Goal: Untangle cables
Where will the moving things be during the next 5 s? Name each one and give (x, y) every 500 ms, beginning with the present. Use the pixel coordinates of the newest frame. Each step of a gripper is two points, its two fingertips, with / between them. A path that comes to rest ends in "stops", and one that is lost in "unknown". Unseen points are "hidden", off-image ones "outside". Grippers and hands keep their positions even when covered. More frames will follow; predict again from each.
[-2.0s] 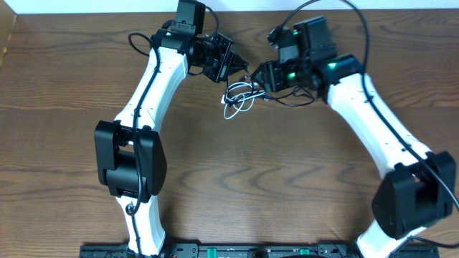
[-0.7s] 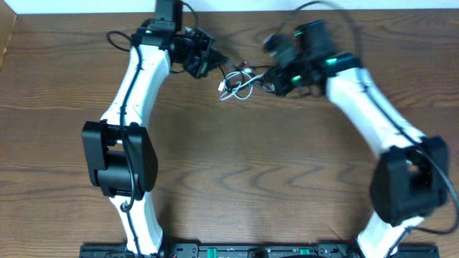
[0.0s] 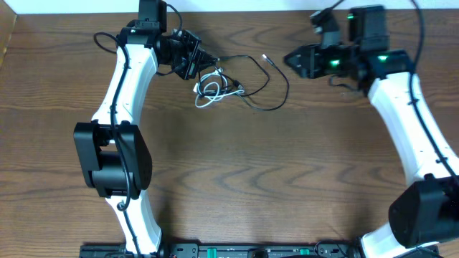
white cable: (214, 89) (215, 90) (217, 91) (237, 88) (283, 81) (286, 90) (289, 100) (293, 109) (277, 105) (273, 100) (268, 95)
long black cable: (248, 87) (248, 87) (247, 85) (244, 75) (237, 52) (239, 55) (240, 58) (242, 61) stops
short black cable: (238, 76) (237, 76) (237, 76) (236, 72) (234, 62) (233, 65) (233, 68) (232, 72) (229, 70) stops
robot's left gripper: (216, 60)/(217, 59) (220, 60)/(220, 59) (226, 61)/(226, 60) (219, 59)/(219, 58) (196, 54)/(197, 53) (194, 54)/(194, 53) (165, 50)/(165, 49) (205, 46)/(205, 45) (215, 34)/(216, 33) (231, 32)/(231, 31) (231, 32)/(231, 31)
robot's right gripper: (280, 61)/(292, 59) (216, 91)/(232, 93) (217, 95)/(223, 97) (258, 103)/(258, 103) (353, 101)/(353, 101) (383, 101)/(383, 101) (392, 105)/(392, 105) (327, 82)/(347, 89) (274, 70)/(296, 64) (244, 80)/(249, 77) (288, 66)/(288, 66)

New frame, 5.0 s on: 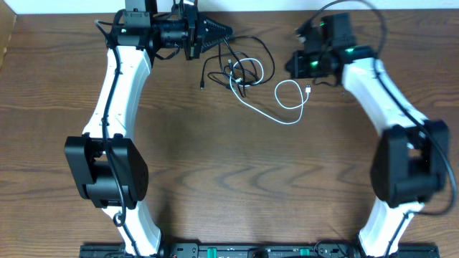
white cable: (268, 95) (267, 95) (264, 99) (298, 108) (267, 132) (268, 133) (270, 134) (269, 132) (260, 119) (259, 105) (265, 98)
long black cable: (244, 62) (244, 62) (244, 62) (248, 62) (244, 64) (244, 68) (244, 71) (243, 71) (239, 60) (232, 56) (232, 69)
short black cable: (228, 72) (228, 72) (228, 72) (232, 74) (226, 75) (227, 76) (228, 77) (233, 78) (248, 82) (263, 86) (269, 87)
robot's left gripper: (231, 32)/(231, 31) (230, 31)/(230, 30) (228, 31)/(229, 30) (218, 28)/(218, 27) (217, 38)/(217, 37) (239, 34)/(239, 33) (252, 40)/(252, 39) (256, 29)/(256, 28) outside outside (195, 39)/(196, 38)
robot's right gripper: (288, 66)/(288, 66) (275, 84)/(289, 79) (249, 115)/(249, 115) (325, 58)/(325, 58) (355, 51)/(360, 52) (277, 62)/(289, 60) (238, 78)/(248, 77) (236, 87)/(243, 88) (257, 96)/(263, 98) (289, 99)/(291, 100) (297, 82)/(306, 85)

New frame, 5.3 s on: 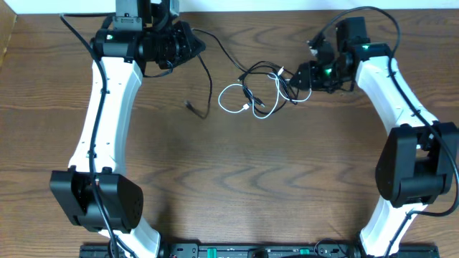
white cable: (265, 97) (262, 95) (259, 95) (254, 97) (246, 97) (238, 92) (228, 88) (224, 86) (227, 89) (243, 89) (298, 90)
long black cable: (237, 78) (237, 84) (241, 84) (241, 85) (231, 95) (220, 108) (215, 106) (213, 105) (216, 105) (227, 102) (256, 89)
short black cable: (270, 87) (268, 84) (273, 85) (272, 87) (263, 88) (253, 83) (244, 78) (240, 76) (244, 77) (257, 76) (287, 98)
robot's left gripper: (203, 46)/(204, 46) (202, 57)/(206, 55) (203, 56)/(211, 51) (227, 56)/(244, 50) (233, 55)/(253, 49) (241, 54)/(244, 49) (232, 49)/(233, 48) (231, 48)/(232, 47) (243, 47)/(244, 46) (222, 36)/(223, 36) (167, 49)/(168, 48)
robot's right gripper: (290, 83)/(304, 84) (282, 89)/(285, 89) (274, 79)/(274, 79) (268, 66)/(268, 66) (251, 60)/(251, 60) (239, 62)/(239, 62) (243, 66)/(254, 62) (251, 67)/(267, 63) (237, 78)/(250, 77) (272, 85)/(272, 85) (345, 90)/(345, 90)

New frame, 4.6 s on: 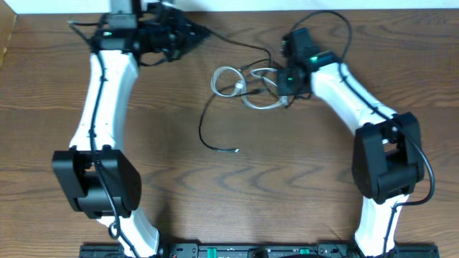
white cable: (253, 87) (310, 90) (294, 116) (290, 120) (290, 119) (290, 119) (290, 119) (288, 120) (286, 121) (270, 106) (253, 94)
long black cable: (233, 100) (262, 87) (255, 99) (260, 100) (267, 100) (268, 107) (267, 114) (263, 119) (255, 123) (244, 119) (227, 111)
short black cable: (263, 75) (293, 104) (285, 115) (285, 116) (287, 116) (287, 116) (287, 116) (285, 116) (283, 115) (265, 102) (239, 85)
robot's left gripper: (207, 33)/(207, 32) (165, 52)/(166, 51) (170, 62)/(171, 61) (178, 61)/(179, 61) (190, 67)/(217, 51) (235, 66)/(264, 70) (264, 86)/(289, 85) (282, 106)/(296, 102) (294, 107)/(295, 107) (272, 83)/(273, 83) (235, 46)/(236, 46)
robot's right gripper: (290, 87)/(290, 87) (344, 92)/(344, 92) (320, 69)/(338, 66) (297, 100)/(310, 96) (305, 100)/(321, 100) (323, 89)/(339, 94) (323, 89)/(339, 93) (323, 89)/(339, 93) (323, 90)/(339, 94) (320, 90)/(337, 94) (287, 91)/(300, 91)

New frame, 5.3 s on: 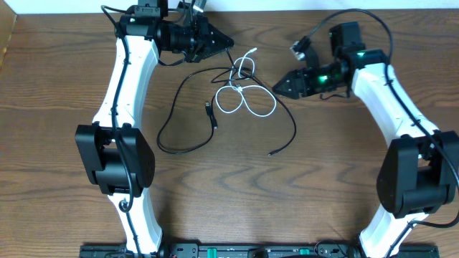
white cable: (245, 90) (284, 83) (323, 76) (351, 70) (333, 67) (317, 68) (306, 76) (301, 79) (301, 79) (298, 79) (294, 76)
long black cable: (217, 107) (234, 99) (250, 91) (263, 86) (261, 90) (259, 94) (255, 98) (251, 102) stops
short black cable: (225, 77) (236, 68) (247, 59) (254, 53) (248, 57) (242, 61) (237, 64) (233, 70) (234, 69) (233, 69) (229, 62)
robot's left gripper: (232, 43)/(233, 42) (237, 35)/(237, 34) (205, 25)/(206, 24) (185, 22)/(185, 21) (176, 37)/(176, 36) (215, 29)/(216, 28) (211, 10)/(211, 10) (212, 9)/(213, 9) (214, 10)/(215, 10) stops
robot's right gripper: (273, 89)/(284, 87) (256, 104)/(265, 101) (335, 70)/(335, 70) (427, 87)/(427, 87) (408, 87)/(417, 96) (329, 65)/(346, 68) (269, 55)/(287, 60) (258, 70)/(276, 71) (248, 79)/(263, 73) (233, 66)/(244, 60) (233, 55)/(243, 51)

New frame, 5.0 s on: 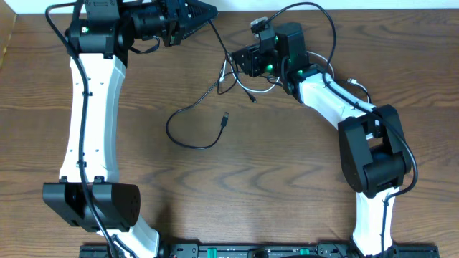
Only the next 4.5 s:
white cable: (294, 76) (292, 77) (296, 77) (302, 79) (311, 83) (313, 78) (310, 73) stops
short black cable: (229, 62) (223, 71) (229, 68) (239, 71) (265, 75) (268, 59) (265, 55) (267, 59) (267, 62) (262, 63)
robot's left gripper: (215, 13)/(215, 12) (215, 13)/(215, 12) (213, 12)/(214, 11) (180, 33)/(185, 30) (173, 49)/(198, 43) (226, 45)/(247, 52) (248, 44)/(267, 54) (257, 39)/(268, 44) (265, 33)/(266, 33) (249, 44)/(261, 49)
robot's right gripper: (233, 55)/(243, 51) (224, 71)/(235, 66) (223, 82)/(230, 83) (257, 89)/(257, 89) (273, 64)/(273, 64) (277, 26)/(277, 26) (271, 20)/(271, 20) (264, 24)/(264, 24) stops

